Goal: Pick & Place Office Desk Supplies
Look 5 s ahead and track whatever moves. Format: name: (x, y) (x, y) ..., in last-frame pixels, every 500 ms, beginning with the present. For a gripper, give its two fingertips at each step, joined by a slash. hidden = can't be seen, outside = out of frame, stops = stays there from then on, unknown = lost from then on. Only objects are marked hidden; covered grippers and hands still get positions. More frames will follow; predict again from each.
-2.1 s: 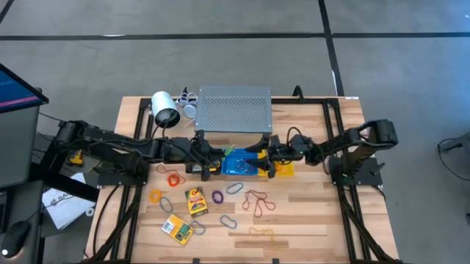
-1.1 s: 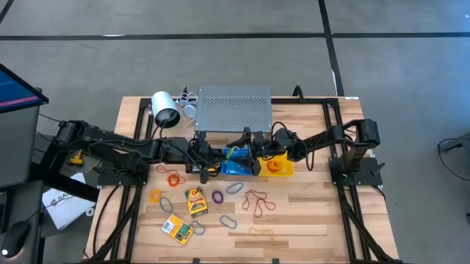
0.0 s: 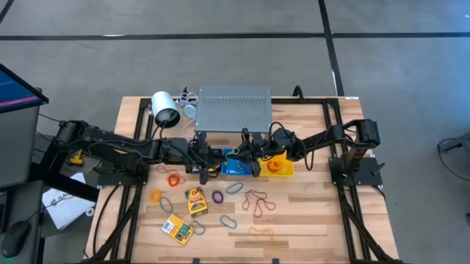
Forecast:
green hair tie: (232, 153) (232, 154) (249, 156) (266, 157) (283, 159) (279, 159) (275, 161) (269, 164) (265, 166) stops
robot's left gripper: (227, 157)/(227, 158) (228, 156)/(228, 164) (223, 152)/(223, 163) (206, 149)/(205, 159) (201, 150)/(201, 159) (204, 151)/(204, 160) (205, 150)/(205, 159) (205, 150)/(205, 159) (205, 150)/(205, 160) (205, 149)/(205, 158) (203, 146)/(203, 156)
robot's right gripper: (227, 155)/(226, 154) (227, 155)/(226, 155) (236, 154)/(236, 153) (266, 150)/(266, 150) (280, 159)/(280, 158) (274, 158)/(274, 158) (270, 162)/(270, 161) (267, 164)/(267, 162) (267, 166)/(267, 162) (266, 162)/(267, 155) (279, 154)/(278, 145)

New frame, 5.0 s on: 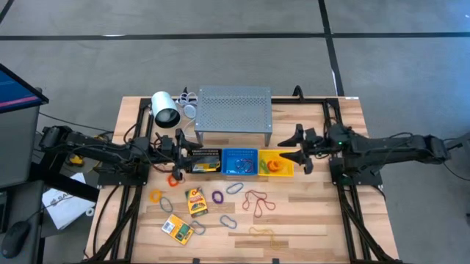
robot's left gripper: (203, 146)/(203, 156) (201, 144)/(201, 153) (200, 147)/(199, 156) (200, 155)/(198, 165) (199, 163)/(198, 171) (180, 171)/(181, 179) (176, 174)/(179, 181) (175, 176)/(178, 184) (174, 181)/(177, 188) (170, 182)/(174, 189) (174, 184)/(177, 192)
robot's right gripper: (279, 154)/(278, 145) (289, 158)/(285, 148) (304, 161)/(300, 152) (299, 171)/(295, 163) (300, 180)/(295, 171) (298, 179)/(293, 170) (292, 183)/(287, 174) stops

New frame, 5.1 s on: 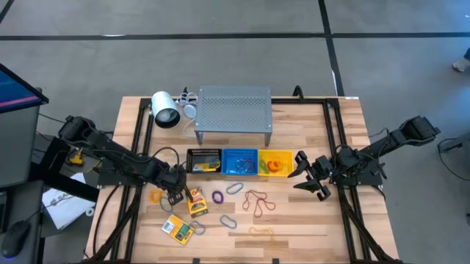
red-orange hair tie: hidden hidden hidden hidden (177, 201) (167, 207) (154, 214) hidden (208, 187) (216, 168) (221, 162)
robot's left gripper: (175, 185)/(178, 192) (175, 189)/(177, 194) (174, 193)/(174, 194) (176, 203)/(176, 204) (182, 207)/(182, 207) (168, 210)/(168, 210) (159, 220)/(159, 221) (189, 212)/(189, 212) (208, 189)/(207, 189) (216, 171)/(216, 171) (219, 166)/(219, 166)
robot's right gripper: (293, 186)/(288, 177) (293, 186)/(288, 177) (293, 187)/(287, 177) (293, 187)/(287, 177) (293, 186)/(287, 177) (293, 186)/(287, 177) (293, 186)/(287, 177) (293, 186)/(288, 177) (277, 180)/(274, 170) (251, 167)/(251, 159) (244, 165)/(243, 157)

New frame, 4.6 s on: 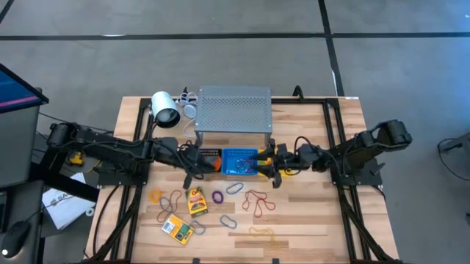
red-orange hair tie: (217, 164) (222, 162) (224, 162) (223, 163) (223, 164) (223, 163) (223, 163) (223, 163) (223, 163) (224, 165) (227, 167)
robot's left gripper: (216, 169)/(216, 169) (220, 166)/(220, 166) (223, 167)/(223, 167) (223, 169)/(223, 170) (224, 169)/(224, 170) (224, 169)/(224, 169) (224, 169)/(224, 169) (224, 169)/(224, 169) (224, 170)/(224, 172) (225, 168)/(222, 178) (218, 164)/(216, 175)
robot's right gripper: (250, 167)/(249, 158) (241, 166)/(240, 158) (230, 172)/(228, 165) (229, 170)/(227, 163) (227, 170)/(225, 163) (227, 170)/(224, 163) (224, 170)/(222, 163) (223, 164)/(223, 162) (223, 163)/(223, 163) (223, 164)/(223, 164) (226, 166)/(226, 166)

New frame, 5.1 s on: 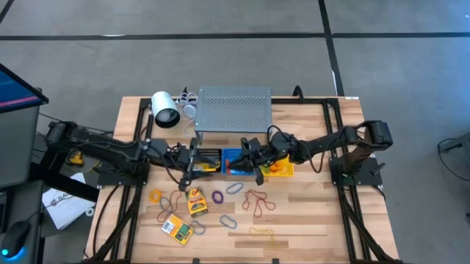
red-orange hair tie: (228, 166) (252, 160) (273, 160) (278, 165) (276, 166) (275, 163) (276, 163) (277, 164) (277, 165) (276, 165) (272, 163)
robot's left gripper: (215, 164)/(213, 174) (211, 164)/(209, 174) (203, 162)/(201, 172) (199, 161)/(196, 170) stops
robot's right gripper: (227, 166)/(227, 166) (248, 162)/(248, 162) (277, 159)/(277, 159) (277, 165)/(277, 165) (272, 166)/(272, 166) (272, 163)/(272, 162) (274, 164)/(274, 164) (276, 165)/(276, 165) (277, 167)/(277, 167) (275, 169)/(277, 165) (271, 167)/(273, 159)

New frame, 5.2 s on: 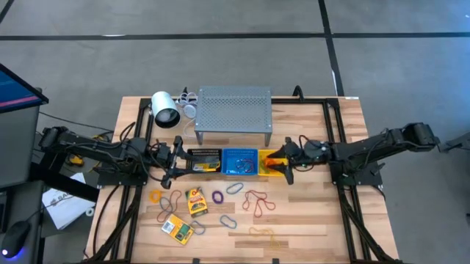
robot's left gripper: (199, 161)/(196, 171) (199, 161)/(197, 171) (199, 161)/(196, 171) (196, 168)/(191, 178) (198, 158)/(195, 168) (198, 157)/(195, 167) (194, 173)/(188, 182) (196, 167)/(191, 177) (204, 153)/(204, 163) (205, 143)/(206, 150) (207, 153)/(208, 163)
robot's right gripper: (266, 166)/(266, 158) (271, 180)/(267, 170) (278, 183)/(273, 173) (278, 184)/(273, 174) (277, 181)/(272, 171) (275, 177)/(271, 167) (276, 177)/(271, 167) (274, 175)/(271, 165) (269, 159)/(270, 149) (270, 152)/(272, 142) (256, 171)/(255, 161)

